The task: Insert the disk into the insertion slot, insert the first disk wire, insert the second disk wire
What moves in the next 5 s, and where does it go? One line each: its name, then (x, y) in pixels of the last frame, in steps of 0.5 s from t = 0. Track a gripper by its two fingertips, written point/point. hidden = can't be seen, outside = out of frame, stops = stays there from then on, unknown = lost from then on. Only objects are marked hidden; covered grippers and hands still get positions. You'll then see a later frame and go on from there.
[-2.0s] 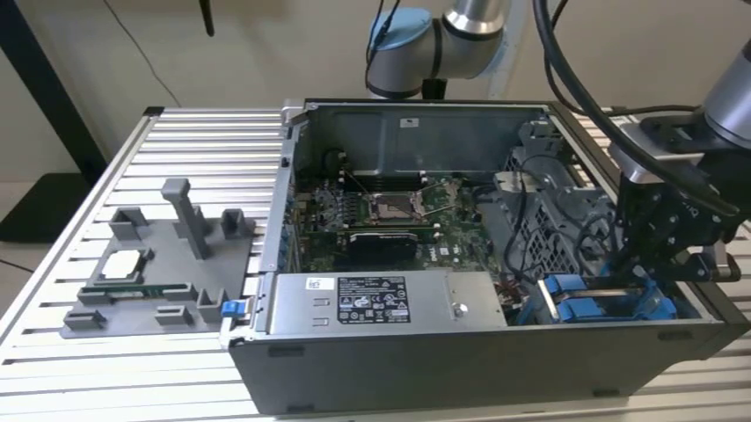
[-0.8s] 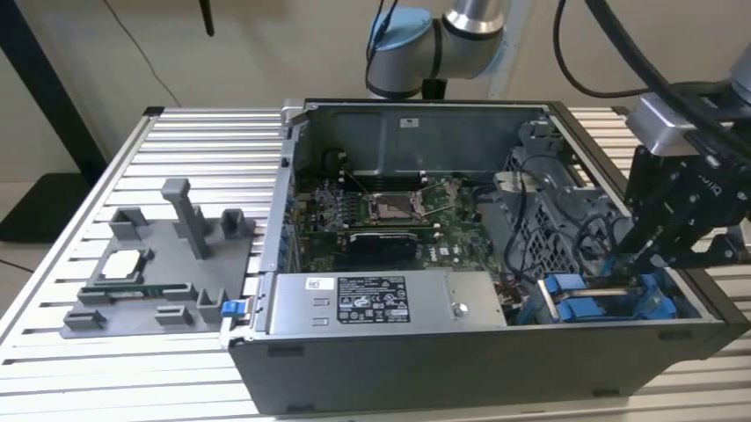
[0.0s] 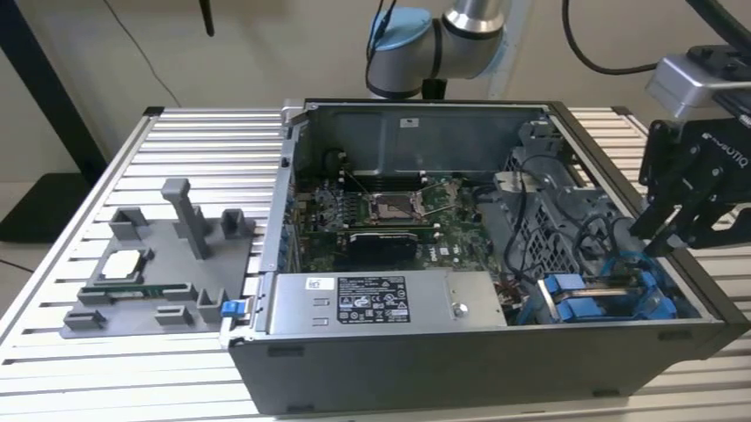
gripper: (631, 201)/(684, 274) (633, 199)/(686, 272) (633, 199)/(687, 272) (634, 197)/(688, 270) (635, 197)/(689, 270) (637, 197)/(692, 270) (640, 197)/(696, 270) (642, 197)/(698, 270) (639, 193)/(694, 265) (636, 187)/(689, 257) (635, 183)/(687, 250)

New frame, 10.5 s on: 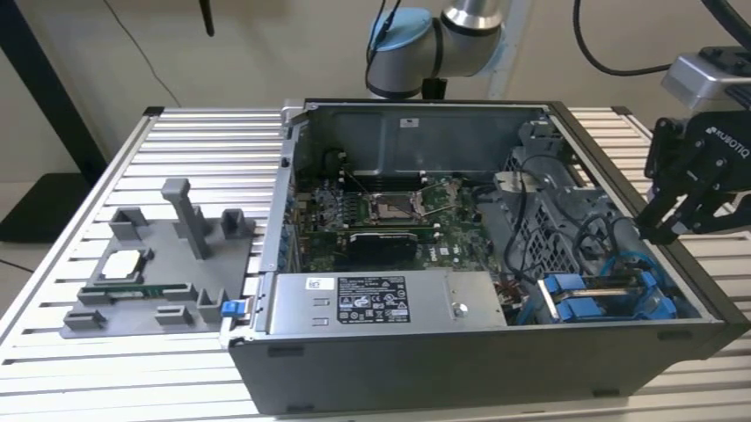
gripper: (636, 194)/(688, 259) (636, 195)/(688, 260) (635, 195)/(687, 260) (651, 234)/(651, 234) (651, 234)/(651, 234) (651, 234)/(651, 234) (651, 234)/(651, 234) (655, 229)/(655, 229) (657, 225)/(657, 225) stops

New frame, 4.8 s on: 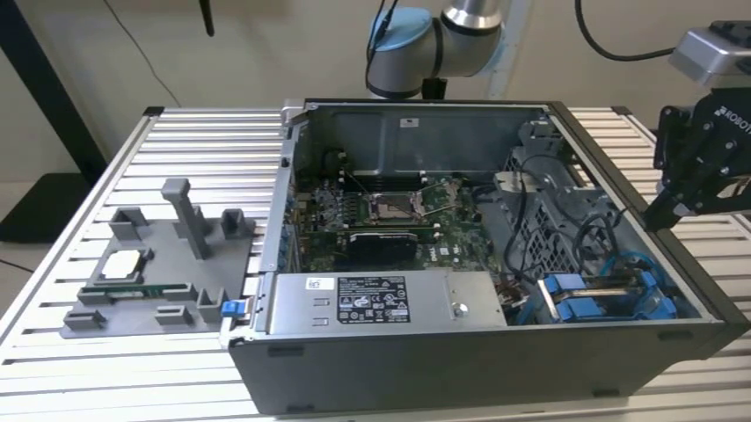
black disk power cable: (615, 220) (611, 220) (608, 219) (603, 219) (598, 220) (593, 220) (588, 221) (586, 224) (585, 226) stops
gripper: (656, 222)/(656, 222) (651, 222)/(651, 222) (645, 221)/(645, 221) (638, 220)/(638, 220) (631, 220)/(631, 220) (622, 221)/(622, 221) (614, 223)/(614, 223) (607, 226)/(607, 226) (608, 232)/(608, 232) (611, 240)/(611, 240) (613, 248)/(613, 248)

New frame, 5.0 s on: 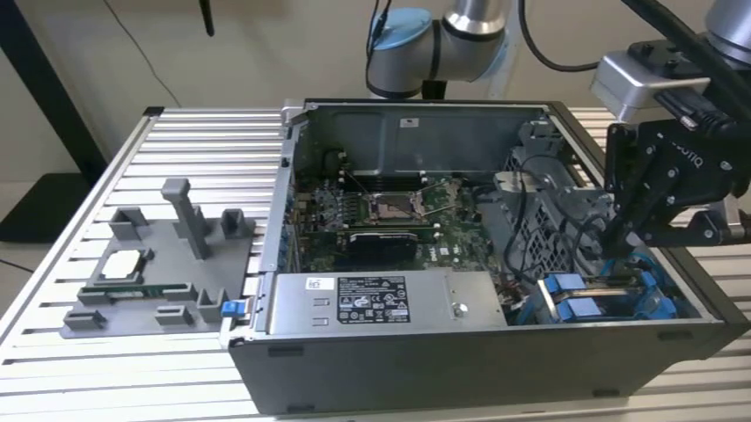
gripper: (613, 248)/(613, 248) (613, 251)/(613, 251) (613, 252)/(613, 252) (610, 254)/(610, 254) (609, 252)/(609, 252) (609, 253)/(609, 253) (606, 255)/(606, 255) (602, 260)/(602, 260) (597, 256)/(597, 256) stops

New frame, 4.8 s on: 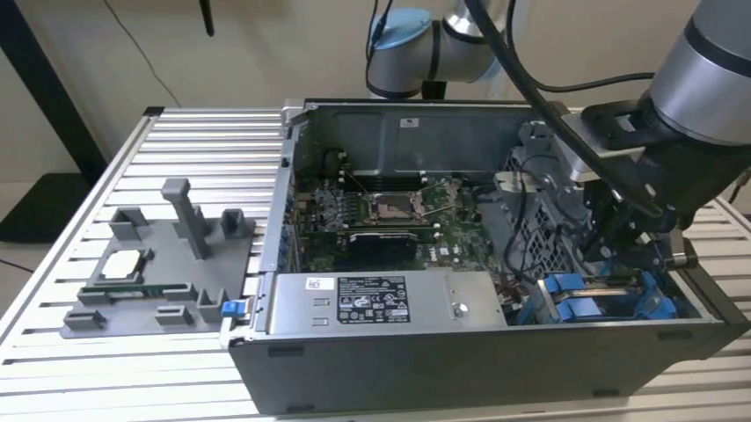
black disk power cable: (573, 241) (575, 242) (578, 244) (581, 246) (584, 247) (587, 248) stops
gripper: (592, 254)/(592, 254) (597, 255)/(597, 255) (600, 257)/(600, 257) (604, 264)/(604, 264) (605, 265)/(605, 265) (609, 265)/(609, 265) stops

